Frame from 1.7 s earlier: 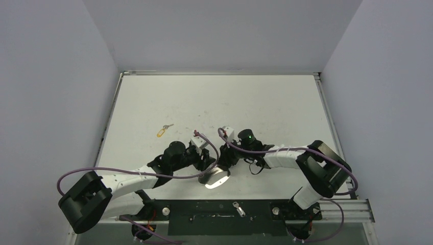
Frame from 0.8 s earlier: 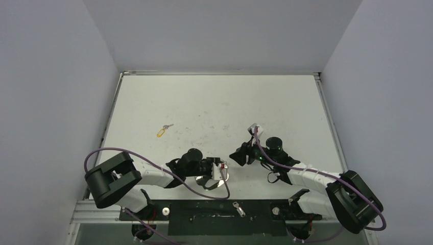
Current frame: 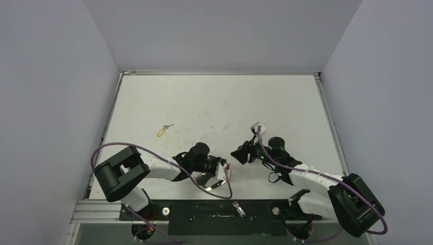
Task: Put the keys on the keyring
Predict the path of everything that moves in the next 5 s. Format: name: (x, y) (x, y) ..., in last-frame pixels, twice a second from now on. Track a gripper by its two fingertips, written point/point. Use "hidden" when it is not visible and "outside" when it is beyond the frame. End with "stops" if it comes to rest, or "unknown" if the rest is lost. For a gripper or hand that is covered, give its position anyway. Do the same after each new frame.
robot's left gripper: (228, 165)/(227, 170) (227, 165)/(225, 171) (228, 165)/(227, 166) (221, 164)/(221, 166) (217, 161)/(217, 163) (216, 160)/(216, 161) (215, 162)/(215, 164) (216, 163)/(216, 165) (216, 163)/(216, 165) (216, 162)/(216, 166) (203, 148)/(211, 167)
robot's right gripper: (232, 153)/(238, 147) (232, 153)/(238, 147) (233, 152)/(239, 147) (232, 156)/(237, 149) (225, 168)/(226, 162) (221, 168)/(222, 162) (219, 166)/(220, 159) (216, 167)/(217, 160) (215, 167)/(216, 160) (216, 165)/(216, 164) (223, 170)/(224, 166)

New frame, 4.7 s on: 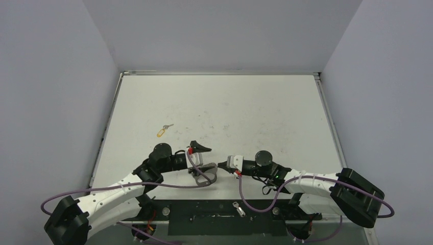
metal keyring plate with small rings: (205, 175) (210, 179) (210, 179) (210, 179) (210, 179) (210, 179) (209, 176) (203, 165) (204, 155) (201, 158) (197, 162)
robot's left gripper: (211, 150)/(214, 166) (197, 151)/(210, 166) (185, 167)/(200, 166) (185, 174)/(196, 173) (190, 165)/(195, 165) (190, 168)/(194, 167) (190, 166)/(192, 166) (197, 147)/(198, 148) (209, 147)/(210, 149) (213, 152)/(213, 154) (214, 152)/(214, 153)
robot's right gripper: (218, 165)/(218, 164) (223, 174)/(228, 158) (230, 158)/(246, 146) (229, 171)/(245, 166) (227, 170)/(242, 165) (229, 170)/(244, 165) (229, 167)/(245, 161) (226, 158)/(240, 142) (215, 159)/(222, 143) (212, 159)/(215, 148) (211, 156)/(212, 153)

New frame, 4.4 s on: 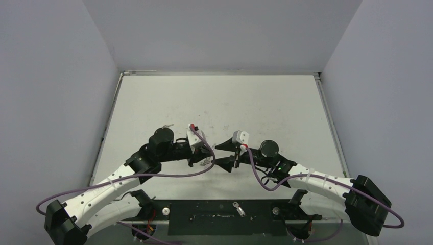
metal keyring plate with small rings: (201, 157) (198, 162) (195, 166) (198, 167) (201, 168) (202, 170) (202, 172) (204, 165) (204, 171) (202, 179) (202, 179)
robot's left gripper: (213, 151)/(213, 153) (214, 152)/(214, 154) (214, 152)/(215, 154) (208, 151)/(210, 160) (207, 153)/(209, 161) (213, 155)/(214, 161) (215, 153)/(216, 160) (202, 145)/(208, 158) (190, 146)/(205, 161) (180, 157)/(197, 159) (183, 171)/(198, 169)
robot's right gripper: (212, 159)/(215, 147) (211, 157)/(212, 152) (211, 156)/(212, 154) (215, 158)/(215, 156) (217, 163)/(217, 161) (217, 164)/(217, 162) (217, 163)/(217, 162) (218, 158)/(218, 156) (219, 175)/(220, 170) (224, 170)/(239, 157) (223, 175)/(233, 170)

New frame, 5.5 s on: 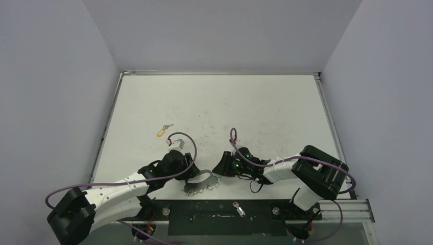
metal keyring plate with small rings: (202, 182) (202, 183) (202, 183) (207, 178) (212, 172) stops
robot's left gripper: (190, 172)/(198, 171) (187, 173)/(198, 174) (197, 169)/(206, 176) (208, 164)/(213, 168) (211, 155)/(215, 158) (202, 157)/(212, 162) (200, 160)/(210, 164) stops
robot's right gripper: (213, 170)/(216, 171) (210, 160)/(214, 160) (225, 162)/(234, 161) (234, 161)/(243, 160) (237, 163)/(247, 161) (234, 164)/(243, 163) (225, 160)/(230, 159) (224, 158)/(229, 157) (223, 159)/(228, 158) (225, 159)/(230, 158) (225, 162)/(227, 162)

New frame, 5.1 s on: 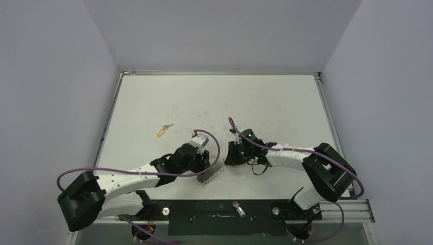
robot's left gripper: (200, 159)/(209, 164) (203, 159)/(212, 163) (207, 158)/(216, 162) (219, 157)/(226, 159) (220, 162)/(225, 162) (222, 163)/(226, 163) (221, 160)/(227, 160) (221, 157)/(223, 157) (220, 158)/(221, 158) (215, 161)/(216, 162) (217, 169)/(218, 170)
robot's right gripper: (225, 163)/(227, 162) (218, 162)/(225, 161) (220, 157)/(226, 158) (232, 157)/(238, 157) (234, 159)/(238, 159) (235, 159)/(239, 159) (235, 160)/(240, 159) (235, 159)/(239, 159) (234, 157)/(240, 155) (232, 152)/(238, 144) (222, 169)/(224, 156)

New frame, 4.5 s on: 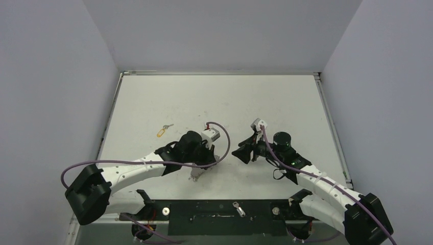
metal keyring plate with small rings: (204, 167) (209, 170) (211, 171) (210, 171) (213, 172) (218, 173) (221, 173) (224, 174) stops
robot's left gripper: (215, 162)/(216, 163) (217, 169)/(218, 171) (216, 172)/(216, 173) (216, 171)/(216, 173) (212, 167)/(213, 172) (213, 162)/(216, 169) (212, 157)/(217, 167) (203, 154)/(215, 167) (197, 158)/(211, 164) (198, 160)/(210, 162) (201, 164)/(209, 163)
robot's right gripper: (232, 152)/(238, 145) (222, 169)/(224, 157) (220, 171)/(220, 165) (217, 172)/(217, 171) (217, 167)/(217, 165) (219, 167)/(219, 165) (222, 161)/(223, 159) (233, 156)/(246, 145) (237, 155)/(254, 148) (239, 163)/(250, 160) (234, 161)/(242, 159)

